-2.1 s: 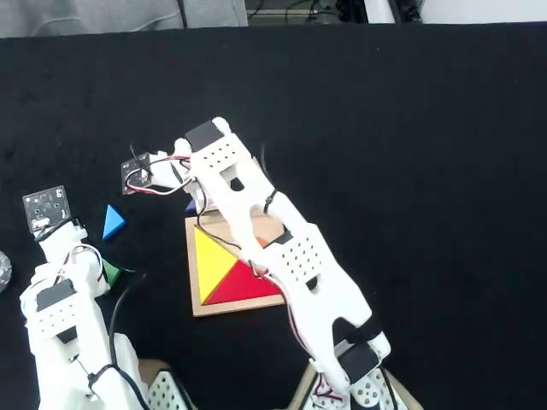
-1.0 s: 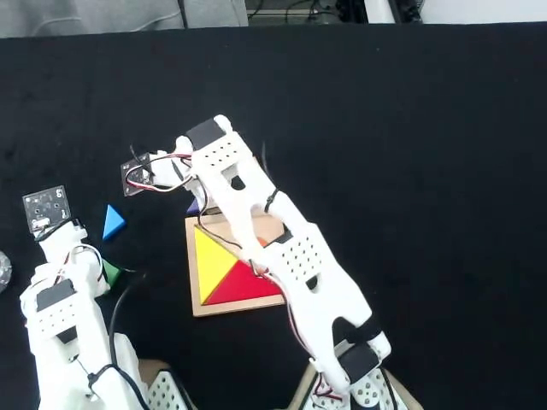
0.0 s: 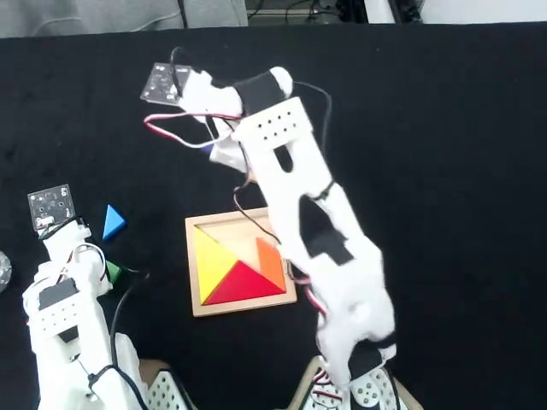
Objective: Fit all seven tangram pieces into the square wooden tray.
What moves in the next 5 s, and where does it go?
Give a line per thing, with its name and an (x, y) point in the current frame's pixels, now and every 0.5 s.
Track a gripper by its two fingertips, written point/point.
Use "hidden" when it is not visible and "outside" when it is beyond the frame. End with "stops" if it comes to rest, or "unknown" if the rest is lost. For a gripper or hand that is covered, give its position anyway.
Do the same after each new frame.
purple triangle: (222, 152) (248, 201) (262, 222) (265, 225) (264, 228) (266, 228) (266, 225) (266, 225) (271, 233) stops
right gripper: (220, 162)/(228, 144) (243, 210)/(256, 196) (256, 231)/(270, 218) (259, 236)/(273, 221) (258, 241)/(273, 226) (261, 241)/(275, 226) (263, 230)/(277, 217) (263, 228)/(278, 213) (268, 228)/(281, 215) (288, 241)/(296, 231) (281, 252)/(288, 243)

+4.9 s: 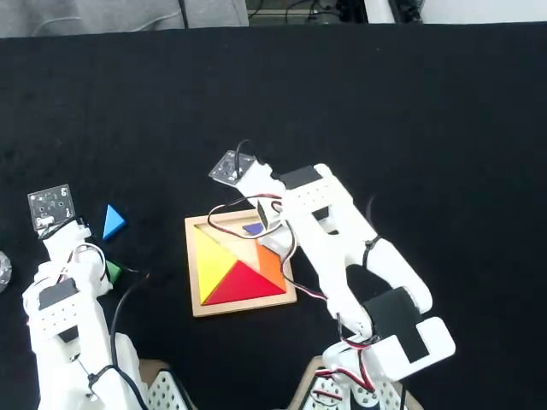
purple triangle: (269, 233) (266, 231) (262, 229) (257, 227) hidden hidden (261, 231) (262, 231) (263, 230) (262, 228) hidden
right gripper: (279, 253)/(286, 244) (289, 246)/(296, 238) (288, 246)/(295, 237) (275, 248)/(282, 240) (250, 254)/(257, 245) (247, 250)/(255, 241) (250, 246)/(258, 238) (250, 246)/(258, 238) (268, 258)/(276, 249) (292, 287)/(300, 279) (284, 286)/(292, 277)

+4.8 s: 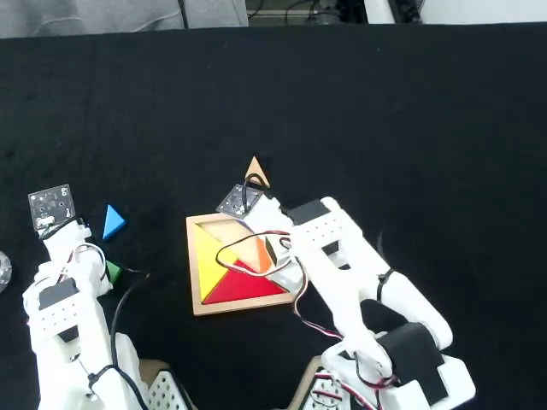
right gripper: (291, 291)/(299, 283) (273, 277)/(281, 268) (254, 263)/(262, 254) (249, 234)/(259, 226) (248, 202)/(260, 194) (244, 182)/(262, 173) (239, 186)/(265, 172) (238, 188)/(267, 173) (238, 184)/(267, 169) (240, 177)/(268, 163) (240, 173)/(268, 160)

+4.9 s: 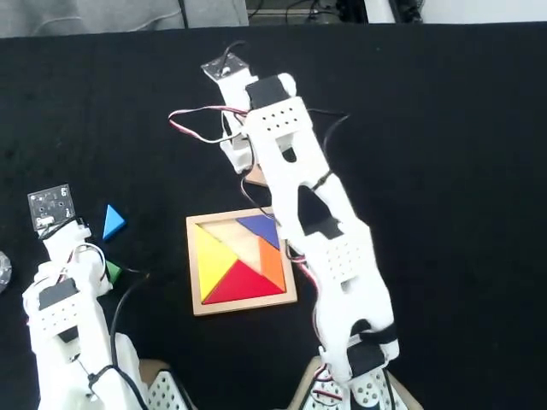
tan triangle: (256, 173) (256, 173) hidden hidden (258, 175) (256, 177) (256, 176) (256, 176) (256, 176) (254, 178) (245, 166)
right gripper: (241, 172)/(268, 159) (237, 180)/(266, 167) (237, 189)/(266, 174) (239, 187)/(267, 173) (246, 183)/(272, 170) (240, 185)/(266, 171) (240, 183)/(265, 170) (241, 184)/(263, 173) (243, 182)/(261, 173) (243, 182)/(260, 173) (233, 170)/(251, 161)

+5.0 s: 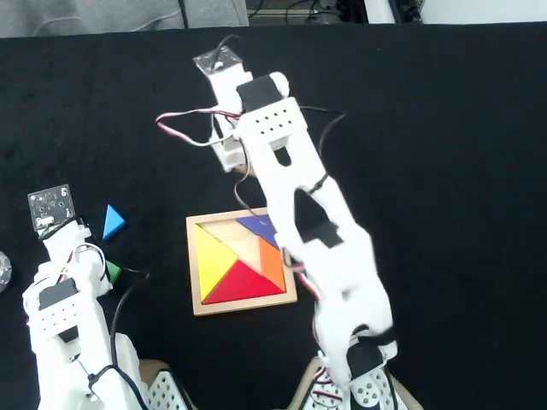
purple triangle: (263, 228) hidden hidden hidden hidden hidden hidden (285, 229) (284, 229) (283, 229) (273, 231)
tan triangle: (245, 166) (247, 199) (249, 232) (250, 252) hidden (264, 253) (268, 256) (270, 257) (269, 257) (268, 258) (261, 260)
square wooden tray: (240, 260) (240, 260) (240, 260) (244, 259) (258, 258) (258, 258) (258, 258) (258, 258) (257, 258) (256, 259) (248, 262)
yellow triangle: (212, 262) (212, 262) (212, 262) (216, 261) (230, 257) (230, 257) (230, 257) (230, 257) (229, 257) (228, 258) (220, 262)
red triangle: (242, 285) (242, 285) (242, 285) (245, 285) (257, 284) (257, 284) (257, 284) (257, 284) (257, 284) (256, 284) (248, 288)
orange parallelogram: (272, 265) (272, 265) (272, 265) (272, 265) hidden (289, 266) (289, 266) (289, 266) (288, 266) (286, 266) (279, 269)
left gripper: (79, 255)/(87, 254) (79, 255)/(87, 254) (79, 255)/(87, 254) (79, 255)/(88, 254) (80, 255)/(89, 254) (80, 255)/(89, 254) (80, 255)/(89, 254) (80, 255)/(89, 254) (77, 254)/(86, 253) (72, 253)/(80, 251) (49, 228)/(59, 228)
right gripper: (233, 170)/(251, 161) (236, 202)/(254, 195) (239, 234)/(257, 230) (240, 254)/(259, 251) (243, 255)/(265, 251) (250, 246)/(272, 240) (256, 250)/(271, 243) (283, 222)/(295, 217) (301, 214)/(312, 211) (303, 234)/(314, 231) (306, 235)/(317, 233)

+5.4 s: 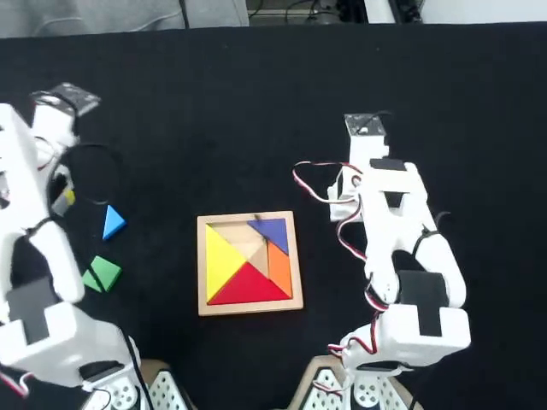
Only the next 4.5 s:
green square: (102, 274) (102, 274) (102, 274) (102, 274) (101, 273) (99, 271) (100, 273) (101, 275) (111, 261) (215, 248)
left gripper: (60, 198)/(71, 202) (86, 275)/(108, 283) (88, 274)/(123, 284) (88, 273)/(130, 284) (86, 269)/(125, 280) (85, 265)/(121, 277) (86, 266)/(120, 279) (87, 267)/(119, 281) (99, 253)/(131, 267) (203, 238)/(231, 256)
right gripper: (338, 220)/(350, 220) (339, 213)/(350, 212) (338, 214)/(349, 213) (337, 215)/(348, 214) (337, 215)/(348, 214) (337, 215)/(348, 214) (337, 215)/(348, 214) (337, 215)/(348, 214) (337, 215)/(348, 214) (353, 214)/(364, 214)

